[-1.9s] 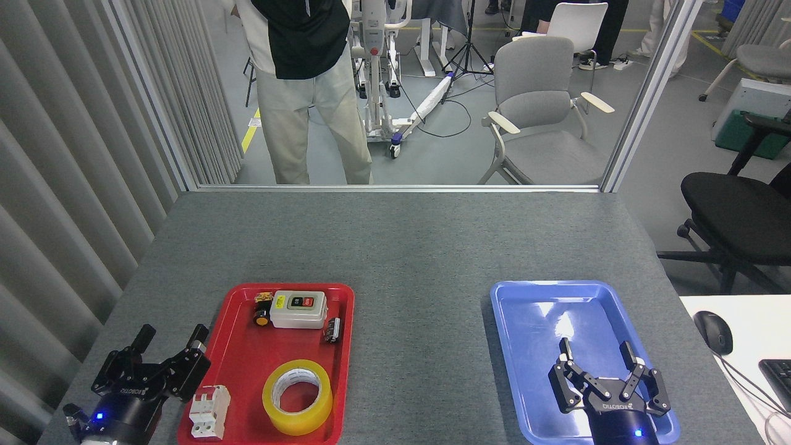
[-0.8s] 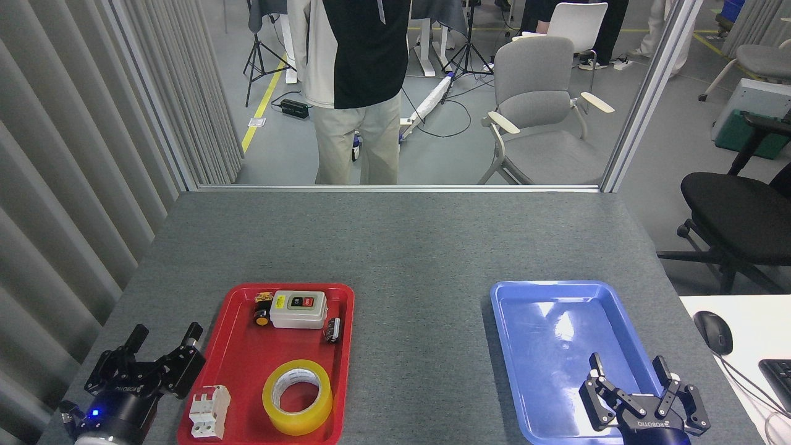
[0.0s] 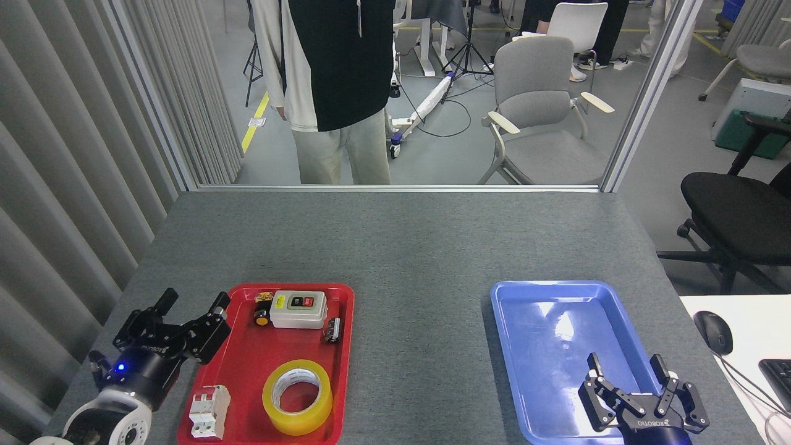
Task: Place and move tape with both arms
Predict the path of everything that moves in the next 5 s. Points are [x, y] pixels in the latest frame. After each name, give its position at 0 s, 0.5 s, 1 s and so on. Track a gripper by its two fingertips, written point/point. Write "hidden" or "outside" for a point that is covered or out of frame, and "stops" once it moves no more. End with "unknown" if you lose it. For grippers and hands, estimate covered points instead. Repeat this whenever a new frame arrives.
yellow tape roll: [298, 397] [298, 397] [298, 397] [298, 397] [298, 397] [298, 397] [295, 397] [294, 393] [297, 390] [302, 379] [325, 321]
robot's left gripper: [181, 286]/[229, 291] [253, 269]/[295, 287] [331, 267]/[356, 307] [344, 335]/[352, 378] [341, 371]/[346, 408] [288, 395]/[292, 431] [290, 398]/[291, 433] [302, 402]/[306, 423] [308, 411]/[311, 424] [310, 421]/[310, 421] [330, 315]/[330, 315]
robot's right gripper: [650, 357]/[592, 357] [650, 355]/[592, 356] [648, 355]/[590, 356] [644, 357]/[586, 359] [640, 359]/[582, 362] [640, 359]/[582, 363] [637, 360]/[580, 364] [637, 361]/[580, 365] [638, 365]/[581, 369] [637, 365]/[581, 368] [626, 357]/[572, 365]

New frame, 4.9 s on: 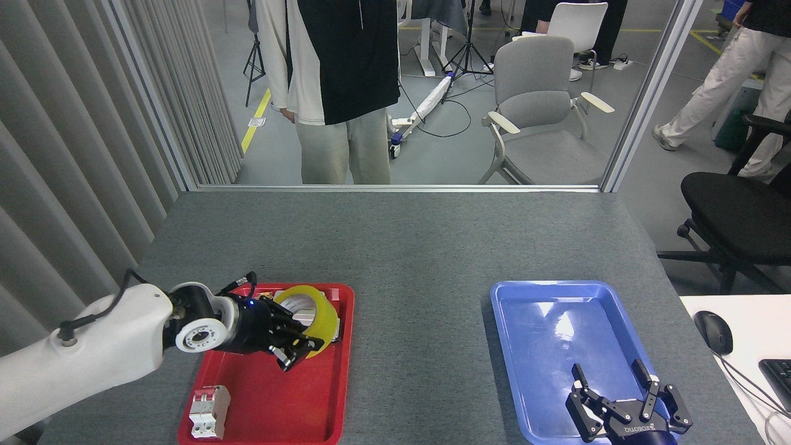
yellow tape roll: [305, 320] [387, 322] [441, 331] [446, 345] [452, 352] [464, 363] stops
robot's left gripper: [321, 339]/[321, 339] [400, 306]/[400, 306] [456, 352]/[456, 352] [455, 350]/[455, 350] [461, 358]/[461, 358] [471, 375]/[471, 375] [468, 374]/[468, 374] stops
robot's right gripper: [630, 362]/[575, 368] [623, 348]/[569, 363] [618, 333]/[569, 347] [554, 322]/[518, 344] [511, 316]/[485, 344] [497, 306]/[475, 337] [506, 313]/[485, 347] [516, 315]/[494, 349] [490, 319]/[469, 356] [444, 315]/[426, 351] [438, 329]/[430, 344]

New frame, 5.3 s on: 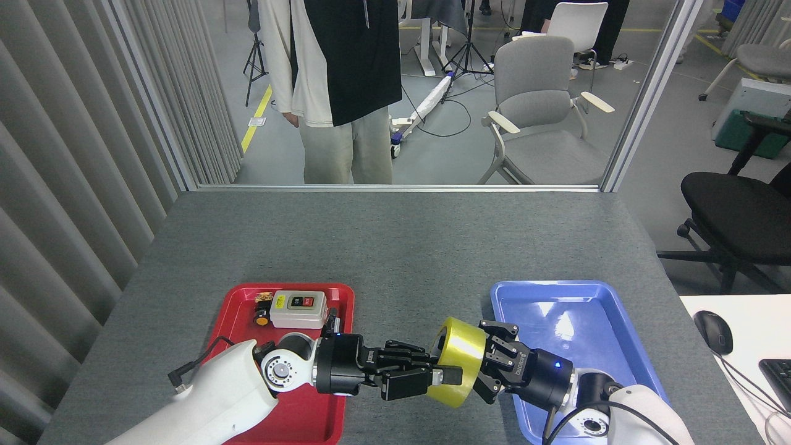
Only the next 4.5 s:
yellow tape roll: [456, 362] [452, 360] [501, 340] [558, 330] [598, 322] [609, 340] [607, 347] [613, 372] stops
robot's left gripper: [460, 371]/[461, 377] [439, 357]/[442, 384] [362, 323]/[368, 346] [242, 269]/[278, 278] [228, 283]/[274, 296] [234, 281]/[280, 294] [237, 276]/[283, 290] [238, 276]/[283, 290] [242, 278]/[286, 292] [233, 286]/[276, 293]
robot's right gripper: [446, 333]/[445, 336] [448, 333]/[448, 333] [504, 314]/[504, 314] [564, 308]/[564, 308] [614, 321]/[614, 321] [623, 341]/[623, 341] [643, 362]/[608, 348] [654, 358]/[611, 341] [670, 306]/[639, 315] [668, 328]/[622, 338]

